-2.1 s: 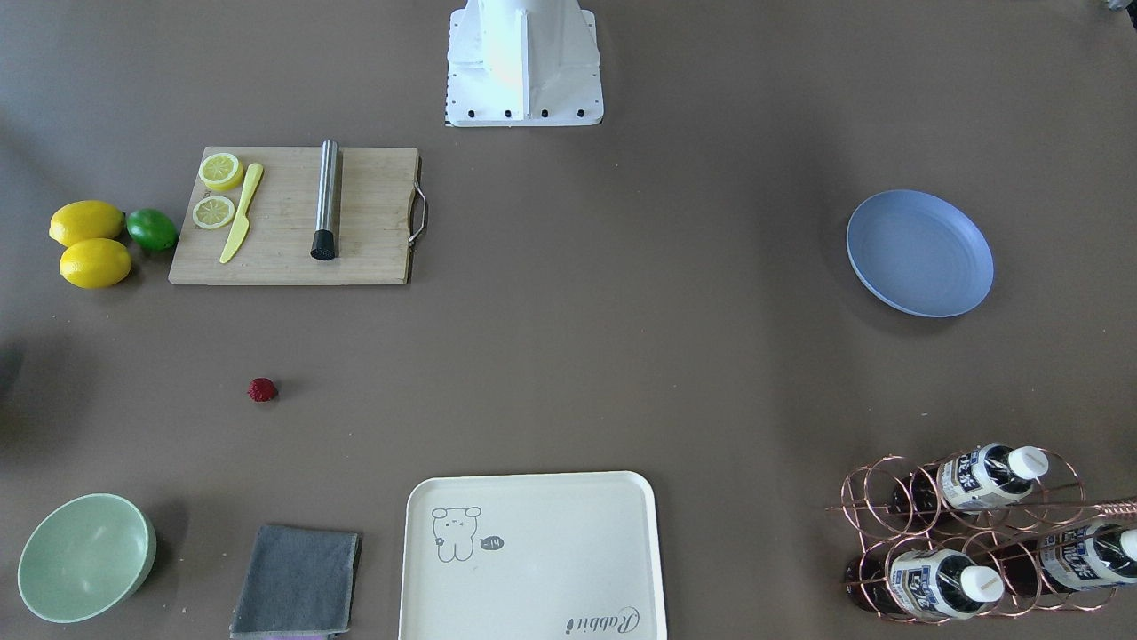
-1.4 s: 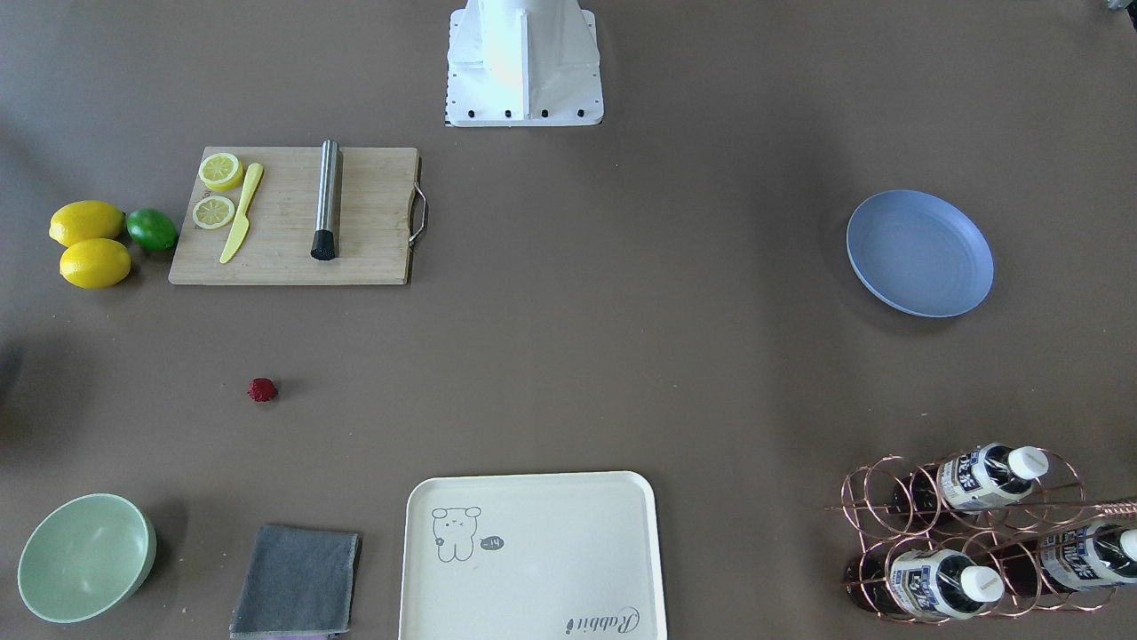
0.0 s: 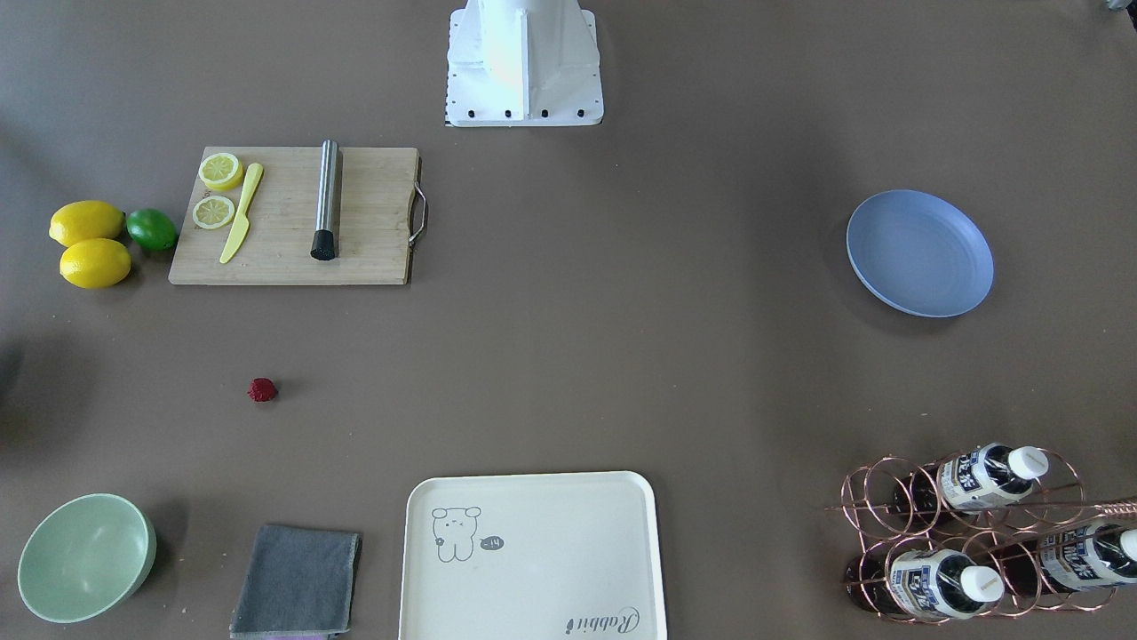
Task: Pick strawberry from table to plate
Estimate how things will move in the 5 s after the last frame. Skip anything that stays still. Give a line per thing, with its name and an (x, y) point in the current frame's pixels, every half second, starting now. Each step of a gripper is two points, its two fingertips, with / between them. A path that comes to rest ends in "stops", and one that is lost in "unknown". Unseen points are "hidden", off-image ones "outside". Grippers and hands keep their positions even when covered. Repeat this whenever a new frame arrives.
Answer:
blue plate: (918, 252) (918, 252) (918, 252) (918, 252) (918, 252) (916, 252) (902, 240) (846, 253) (778, 280) (679, 294) (572, 304)
robot's left gripper: outside outside outside/(1124, 263) (1099, 307)/(1037, 286) (1044, 291)/(991, 271) (1000, 282)/(957, 263) (960, 260)/(956, 258) (963, 258)/(961, 257) (875, 297)/(873, 296) (719, 312)/(716, 311) (630, 319)/(627, 318)

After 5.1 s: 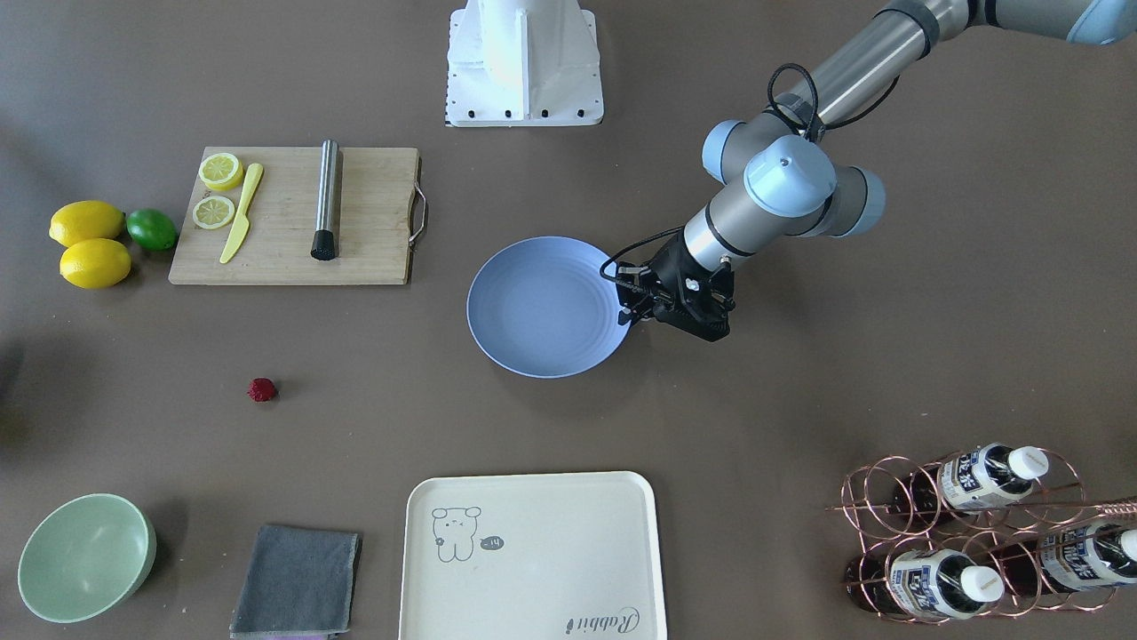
red strawberry: (263, 389) (263, 389) (263, 389) (263, 389) (263, 389) (263, 389) (263, 389) (266, 388) (304, 381) (409, 361) (461, 341)
robot's left gripper: (621, 321)/(618, 320) (601, 327)/(597, 325) (669, 330)/(615, 310) (857, 305)/(784, 287) (1083, 259)/(1010, 240) outside/(1118, 223) outside stops
robot's right gripper: outside outside outside (145, 347)/(67, 352) (232, 354)/(158, 356) (275, 390)/(205, 394) (292, 394)/(228, 397) (293, 394)/(240, 396) (301, 395)/(277, 395) (417, 372)/(394, 368) (507, 331)/(486, 325)

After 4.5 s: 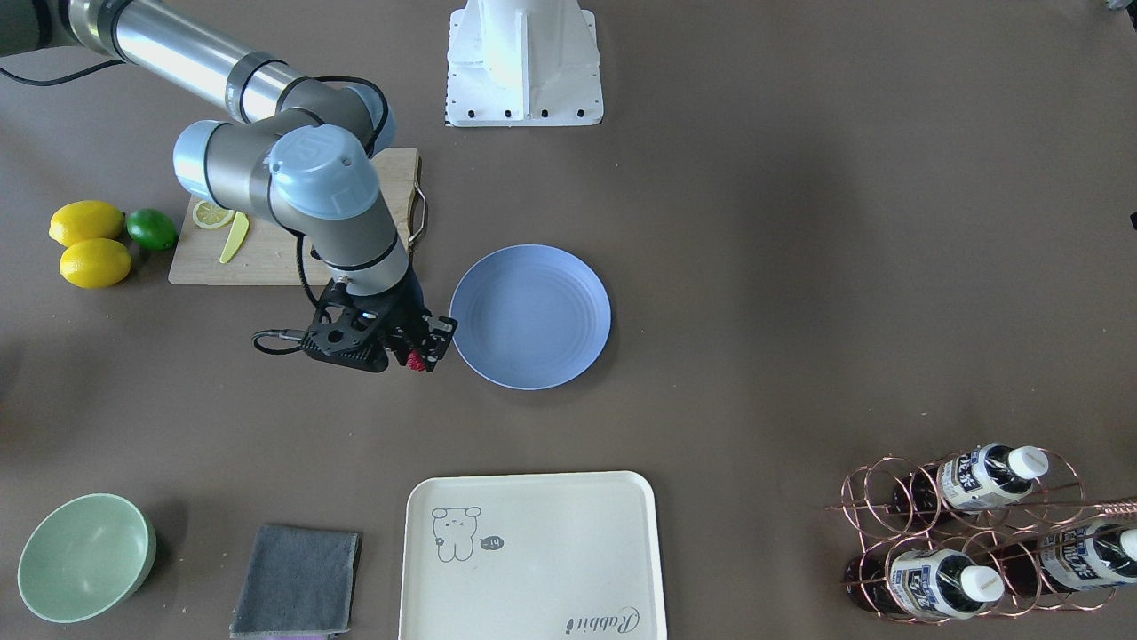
red strawberry: (418, 359) (465, 340) (513, 320) (528, 315) stops
robot's right gripper: (427, 368)/(405, 363) (511, 329)/(490, 323) (534, 322)/(513, 317) (541, 326)/(513, 319) (542, 335)/(481, 322) (426, 355)/(354, 343) (140, 360)/(48, 363) outside outside outside outside

